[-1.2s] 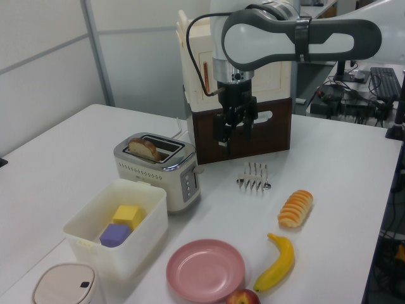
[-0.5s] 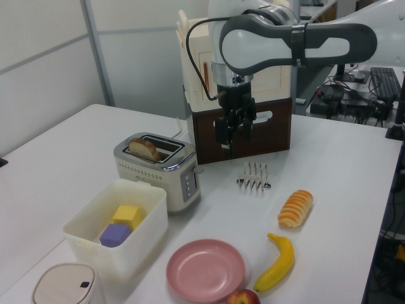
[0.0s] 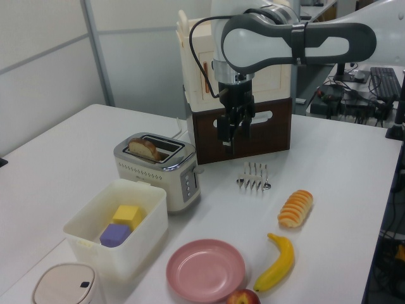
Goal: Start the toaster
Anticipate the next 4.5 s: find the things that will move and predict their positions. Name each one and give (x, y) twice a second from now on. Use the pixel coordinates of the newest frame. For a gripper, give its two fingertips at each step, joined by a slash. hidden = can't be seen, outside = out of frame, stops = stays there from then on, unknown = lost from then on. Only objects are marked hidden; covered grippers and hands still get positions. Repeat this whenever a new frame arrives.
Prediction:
bread slice: (144, 151) (144, 151) (144, 151) (144, 151) (144, 151) (146, 157) (146, 160) (145, 156) (144, 151) (144, 151)
toaster lever: (199, 170) (199, 170) (199, 170) (199, 170) (199, 170) (199, 178) (199, 183) (199, 177) (199, 170) (199, 170)
gripper: (245, 137)/(229, 153) (236, 147)/(225, 159) (227, 147)/(227, 147) (211, 153)/(211, 153) (206, 163)/(206, 163) (205, 174)/(205, 174) (206, 185)/(206, 185) (207, 169)/(207, 170) (243, 133)/(236, 140) (249, 122)/(237, 137)

